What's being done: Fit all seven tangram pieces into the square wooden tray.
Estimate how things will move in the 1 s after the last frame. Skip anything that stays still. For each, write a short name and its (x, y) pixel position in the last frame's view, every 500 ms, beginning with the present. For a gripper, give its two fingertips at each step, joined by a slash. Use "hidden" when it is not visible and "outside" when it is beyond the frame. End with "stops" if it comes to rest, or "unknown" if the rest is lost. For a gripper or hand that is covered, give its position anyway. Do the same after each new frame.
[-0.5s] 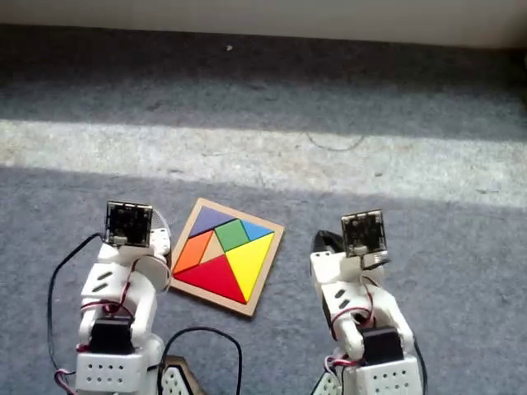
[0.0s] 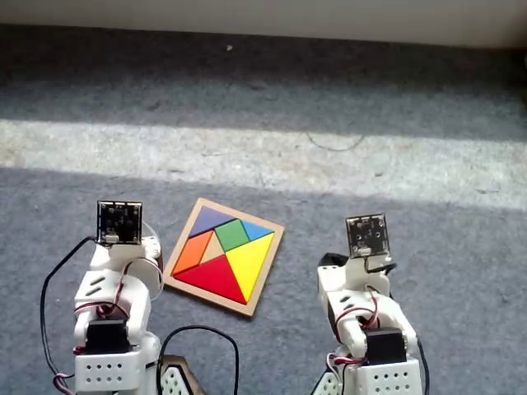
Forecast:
left gripper: (144, 267)/(151, 267) (139, 303)/(146, 304) (139, 304)/(146, 305)
right gripper: (329, 276)/(334, 274) (332, 305)/(338, 304) (332, 305)/(338, 304)

